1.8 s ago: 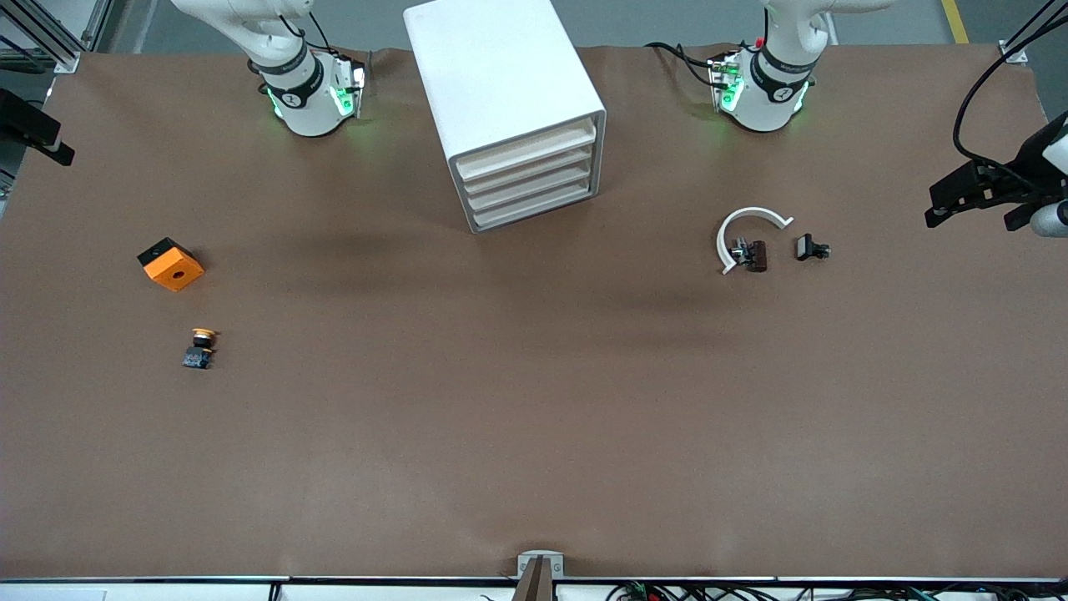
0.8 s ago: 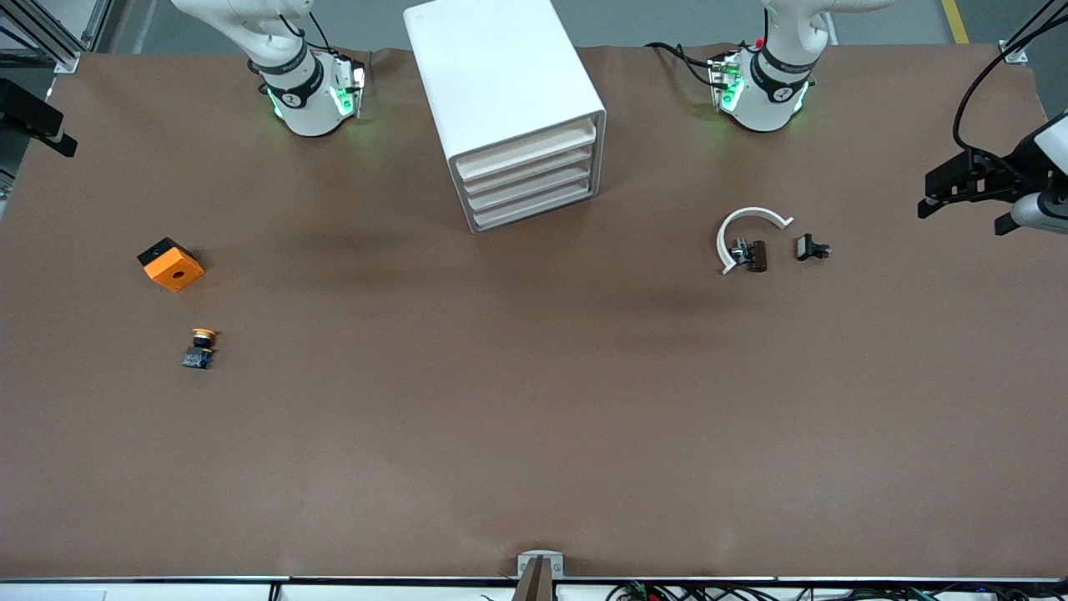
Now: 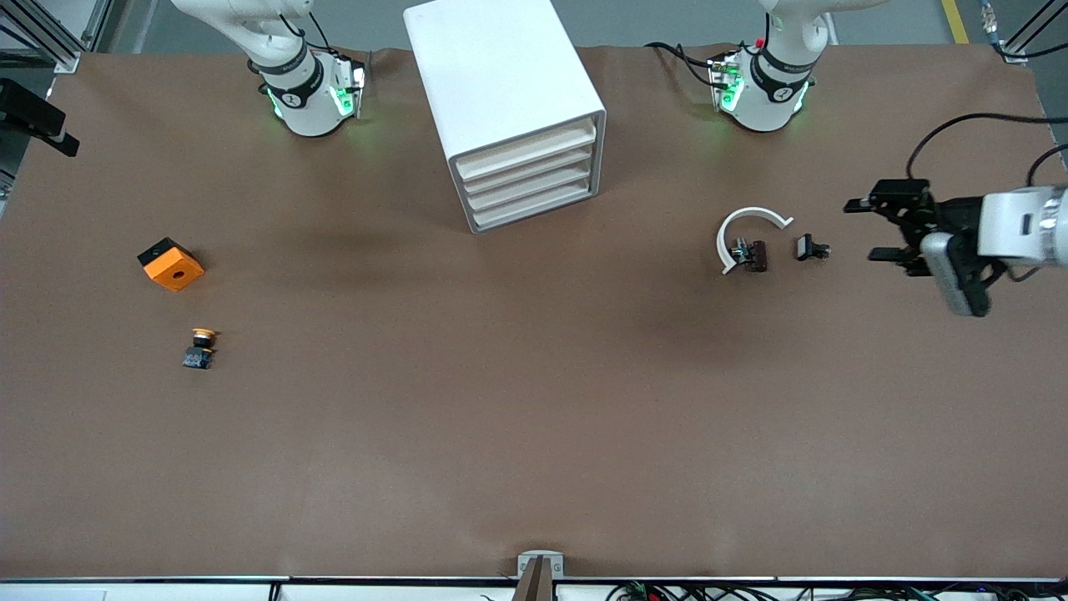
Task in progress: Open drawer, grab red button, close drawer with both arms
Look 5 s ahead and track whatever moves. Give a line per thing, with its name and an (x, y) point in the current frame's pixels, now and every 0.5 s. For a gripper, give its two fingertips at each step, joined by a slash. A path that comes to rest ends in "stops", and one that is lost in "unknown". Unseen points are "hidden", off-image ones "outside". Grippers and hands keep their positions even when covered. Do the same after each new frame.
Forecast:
robot's left gripper: (845, 209)/(868, 253) (756, 223)/(765, 263) (696, 228)/(698, 261) (670, 207)/(671, 236) (643, 195)/(644, 221) (607, 194)/(610, 221) (584, 190)/(589, 218) (568, 174)/(572, 196) (568, 166)/(572, 184) (565, 157)/(569, 174) (562, 148)/(565, 163)

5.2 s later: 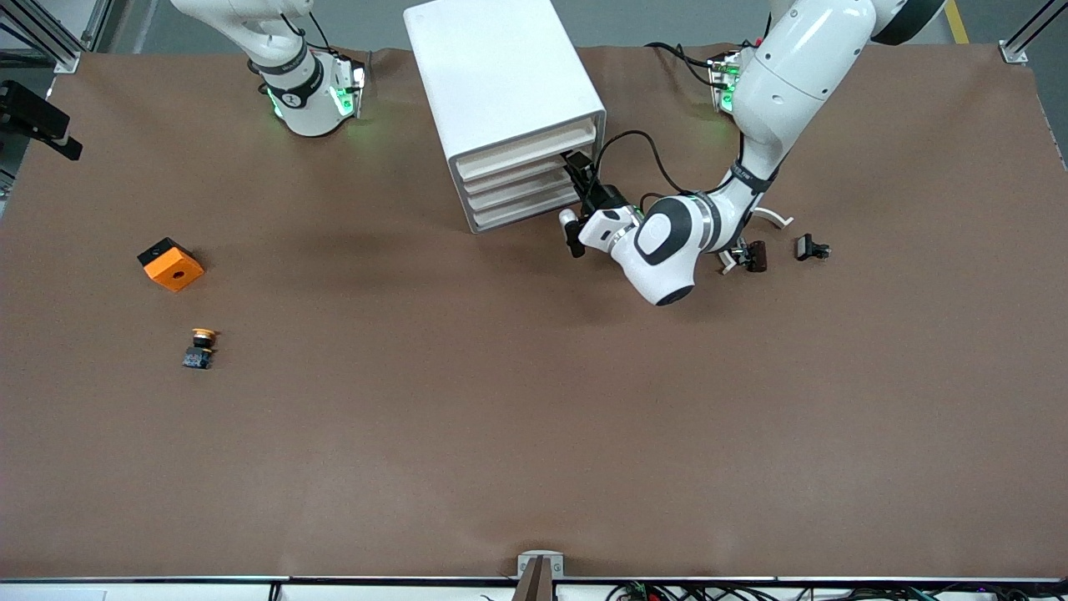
white drawer: (516, 117) (516, 117) (519, 129) (522, 141) (531, 174) (536, 194) stops
red push button: hidden hidden hidden (552, 154) (563, 179) (572, 199) stops
robot's left gripper: (561, 148)/(564, 160) (560, 151)/(562, 156) (561, 153)/(562, 157) (568, 176)/(569, 180) (578, 210)/(579, 215) (588, 233)/(589, 238) (587, 233)/(592, 251) (603, 239)/(617, 264) (688, 248)/(719, 273) (795, 257)/(842, 277) (871, 257)/(932, 271)
robot's right gripper: (2, 151)/(77, 154) (2, 151)/(77, 154) (2, 151)/(77, 153) (3, 150)/(78, 153) (5, 147)/(79, 149) (21, 163)/(93, 166) (55, 210)/(121, 213) (58, 223)/(124, 227) (111, 217)/(166, 242) (240, 186)/(280, 230) (362, 162)/(387, 215)

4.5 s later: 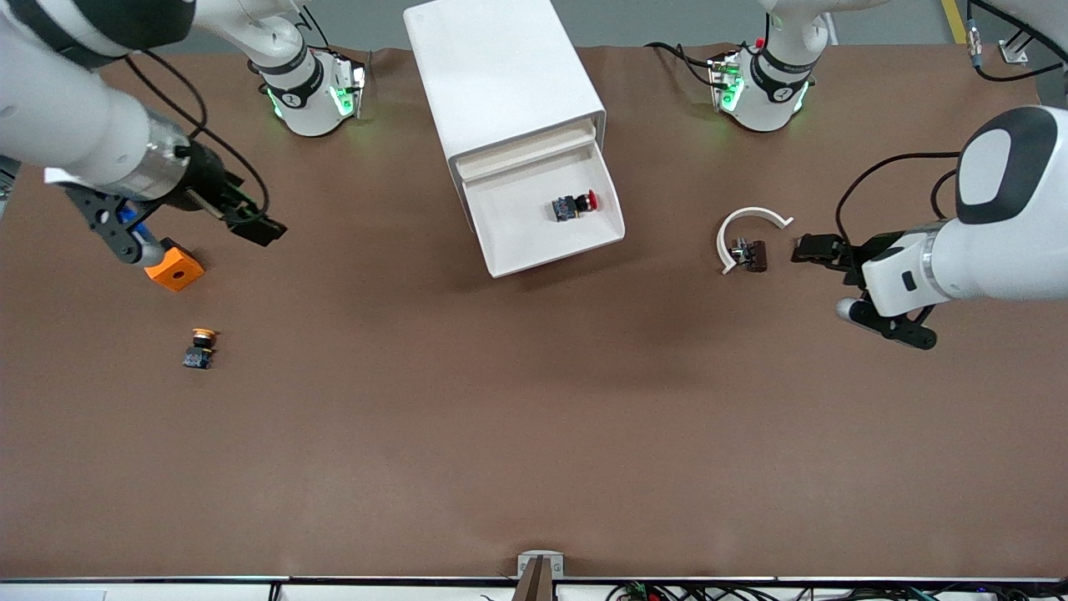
robot's left gripper: (793, 257)/(840, 278) (868, 257)/(929, 271) (929, 265)/(997, 272) (909, 291)/(968, 282) (894, 297)/(948, 282) (892, 297)/(945, 282) (892, 298)/(945, 282) (891, 298)/(944, 283) (891, 298)/(944, 283) (891, 298)/(944, 283) (873, 309)/(925, 295)
robot's right gripper: (237, 187)/(277, 231) (359, 162)/(385, 215) (459, 169)/(481, 220) (512, 164)/(534, 212) (545, 171)/(567, 215) (545, 181)/(566, 223) (554, 189)/(575, 230) (555, 192)/(574, 229) (556, 197)/(572, 226) (560, 205)/(570, 223) (556, 223)/(568, 241)

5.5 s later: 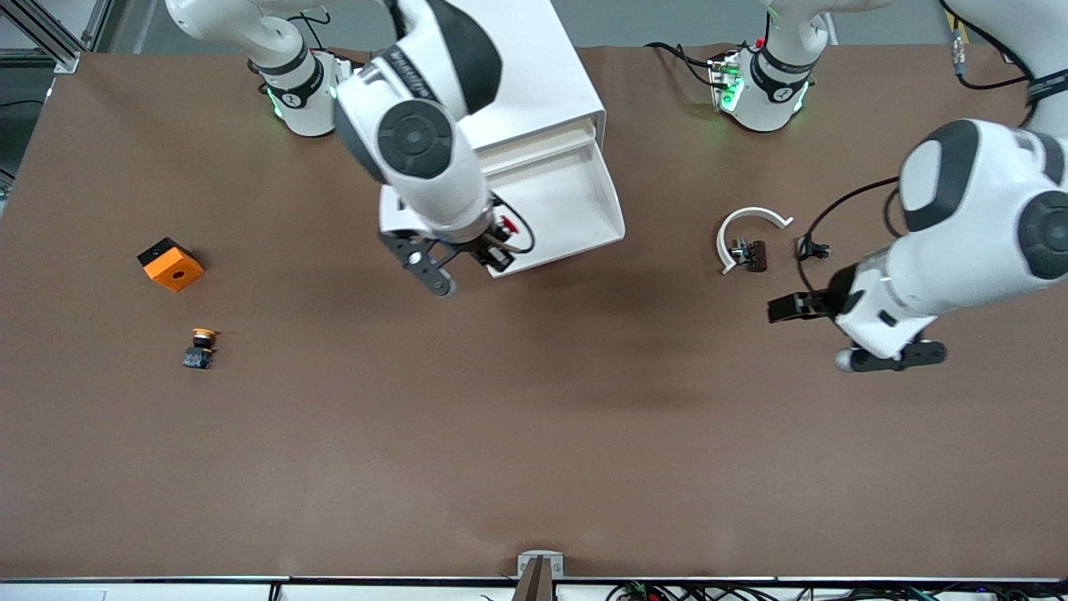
white drawer: (539, 200) (539, 200) (539, 200) (537, 196) (535, 191) (532, 180) (526, 157) (520, 134) (516, 117) stops
red push button: (496, 234) (383, 260) (282, 281) (263, 298) (255, 315) (250, 329) (248, 334) (247, 340) stops
robot's left gripper: (775, 317)/(829, 312) (641, 299)/(693, 293) (575, 277)/(623, 271) (561, 271)/(607, 262) (551, 266)/(595, 259) (535, 250)/(579, 243) (513, 227)/(557, 221) (501, 209)/(545, 204) (493, 201)/(537, 197) (493, 205)/(537, 200) (517, 268)/(563, 262)
robot's right gripper: (481, 243)/(498, 259) (362, 274)/(383, 286) (264, 297)/(286, 304) (219, 321)/(240, 324) (224, 331)/(245, 334) (243, 345)/(262, 348) (235, 346)/(254, 348) (231, 350)/(249, 353) (231, 355)/(250, 358) (238, 356)/(256, 359) (234, 356)/(261, 359)

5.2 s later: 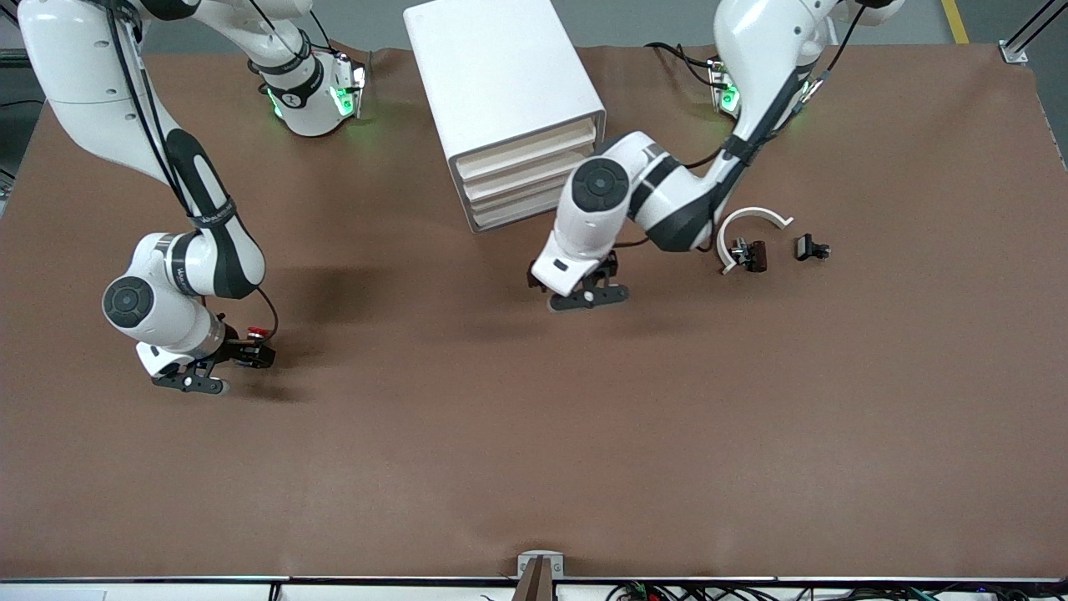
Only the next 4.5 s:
robot's left gripper: (546, 288)/(592, 282) (656, 318)/(708, 315) (804, 312)/(864, 312) (932, 260)/(1000, 264) (931, 243)/(1004, 248) (915, 245)/(986, 249) (919, 227)/(991, 229) (923, 216)/(996, 219) stops
robot's right gripper: (225, 356)/(264, 362) (205, 355)/(249, 360) (162, 332)/(213, 337) (116, 307)/(173, 313) (67, 252)/(130, 260) (58, 238)/(121, 247) (36, 235)/(104, 244) (25, 214)/(96, 223) (22, 184)/(90, 193) (24, 176)/(89, 186)

